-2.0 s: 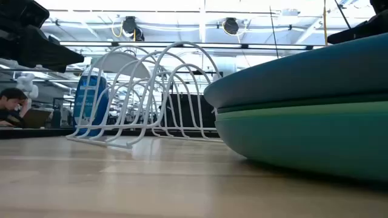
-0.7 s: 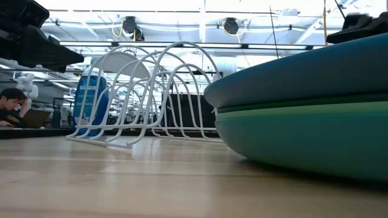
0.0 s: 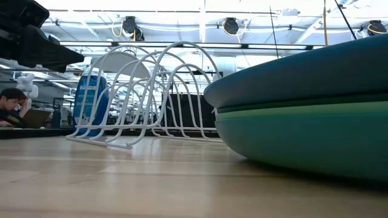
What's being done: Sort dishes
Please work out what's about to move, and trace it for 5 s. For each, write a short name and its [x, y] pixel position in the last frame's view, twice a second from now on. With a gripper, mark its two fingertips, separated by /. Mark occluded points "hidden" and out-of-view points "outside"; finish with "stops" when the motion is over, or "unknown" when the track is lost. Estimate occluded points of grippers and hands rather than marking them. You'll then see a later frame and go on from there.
blue plate: [339, 88] [339, 88] [339, 88] [339, 88] [339, 88] [332, 68] [323, 89] [321, 96] [321, 96] [321, 94] [321, 98]
dark green plate: [343, 123] [343, 123] [343, 123] [343, 123] [343, 123] [333, 121] [328, 122] stops
light green plate: [343, 132] [343, 132] [343, 132] [343, 132] [343, 132] [333, 131] [328, 130] stops
teal plate: [343, 143] [343, 143] [343, 143] [343, 143] [343, 143] [333, 141] [328, 140] stops
robot's left gripper: [84, 59]/[83, 59] [87, 57]/[85, 57] [86, 2]/outside outside outside outside outside outside outside outside outside
robot's right gripper: outside outside outside [286, 25]/[284, 28] [286, 87]/[276, 92] [292, 129]/[280, 129] [261, 108]/[256, 105] [256, 95]/[246, 93] [259, 114]/[249, 112] [254, 115]/[249, 114] [248, 111]/[248, 111]

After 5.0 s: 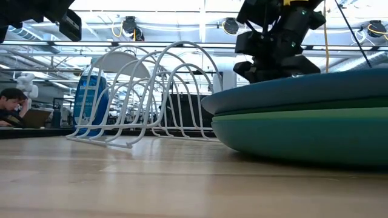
blue plate: [321, 98] [281, 87] [254, 83] [229, 63] [242, 77] [281, 113] [272, 152] [247, 167] [252, 154] [267, 124] [282, 94]
dark green plate: [327, 122] [327, 123] [327, 124] [327, 124] hidden hidden hidden hidden hidden hidden [297, 123]
light green plate: [327, 130] [327, 130] [327, 130] [327, 130] hidden hidden hidden hidden hidden hidden [297, 130]
teal plate: [327, 140] [327, 140] [327, 140] [327, 140] hidden hidden hidden hidden hidden hidden [297, 137]
robot's left gripper: outside outside outside [97, 3]/[96, 1] [97, 4]/[96, 1] [98, 9]/[96, 6] stops
robot's right gripper: [248, 111]/[248, 111] [231, 73]/[231, 73] [222, 49]/[222, 49] [219, 17]/[219, 17] outside [240, 17]/[240, 17] [255, 57]/[240, 65] [255, 98]/[238, 107] [258, 94]/[244, 104] [251, 95]/[249, 97] [248, 69]/[248, 70]

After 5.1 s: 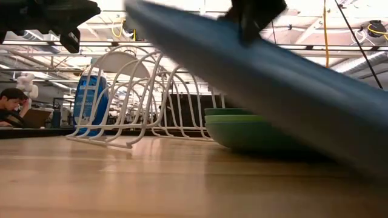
blue plate: [285, 88] [207, 39] [145, 1] [144, 6] [143, 10] [136, 20] [131, 44] [128, 65] [119, 86] [118, 90] [119, 90]
robot's left gripper: [98, 9]/[96, 6] [96, 4]/[94, 2] outside outside outside outside outside outside outside outside outside
robot's right gripper: [238, 50]/[237, 50] outside outside outside outside outside [155, 20]/[155, 20] [150, 33]/[149, 33] [147, 33]/[145, 30] [173, 23]/[171, 22] [213, 36]/[209, 41]

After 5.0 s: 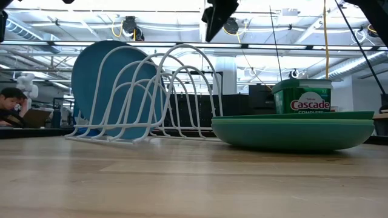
dark green plate: [293, 125] [293, 125] [293, 125] [293, 125] [293, 125] [293, 123] [294, 103] [296, 91] [301, 112] [304, 123] [303, 121]
light green plate: [293, 131] [293, 131] [293, 131] [293, 131] [293, 131] [293, 129] [293, 109] [295, 97] [301, 119] [304, 131] [303, 129]
teal plate: [293, 136] [293, 136] [293, 136] [293, 136] [293, 136] [293, 136] [295, 136] [299, 136] [302, 137] stops
robot's right gripper: [213, 36]/[209, 41] [178, 17]/[179, 23] [249, 65]/[249, 69] [271, 104]/[270, 105] [267, 121]/[266, 122] [266, 123]/[265, 123] [271, 92]/[271, 92] [265, 49]/[265, 50] [264, 87]/[263, 87] [265, 115]/[261, 114] [260, 116]/[256, 115]

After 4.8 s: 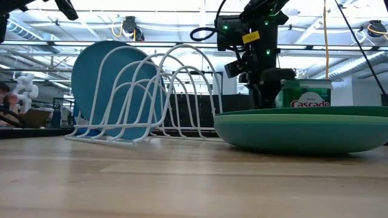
dark green plate: [304, 122] [301, 121] [298, 120] [293, 117] [279, 101] [263, 77] [244, 39] [219, 10] [180, 0] [145, 12] [136, 43]
light green plate: [304, 130] [301, 129] [298, 129] stops
teal plate: [304, 137] [301, 137] [298, 136] stops
robot's right gripper: [263, 115]/[258, 114] [260, 123]/[256, 122] [253, 126]/[252, 125] [253, 116]/[253, 116] [259, 82]/[259, 82] [261, 50]/[261, 50] [252, 24]/[252, 24] outside outside outside [174, 22]/[174, 22]

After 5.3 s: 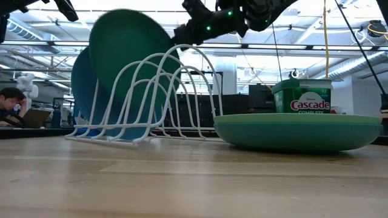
dark green plate: [135, 63] [143, 90] [137, 92] stops
light green plate: [298, 128] [298, 128] [298, 128] [298, 128] [298, 128] [298, 128] [298, 128] [297, 127] [290, 125] [291, 108] [303, 90]
teal plate: [298, 136] [298, 136] [298, 136] [298, 136] [298, 136] [298, 136] [298, 136] [297, 136] [290, 133] [290, 116] [303, 97]
robot's right gripper: [170, 40]/[170, 40] [170, 53]/[174, 51] [172, 31]/[179, 26] [224, 32]/[224, 36] [254, 76]/[251, 78] [260, 110]/[258, 111] [265, 116]/[263, 118] [264, 135]/[263, 136] [261, 118]/[260, 118] [261, 84]/[261, 84] [268, 89]/[267, 90]

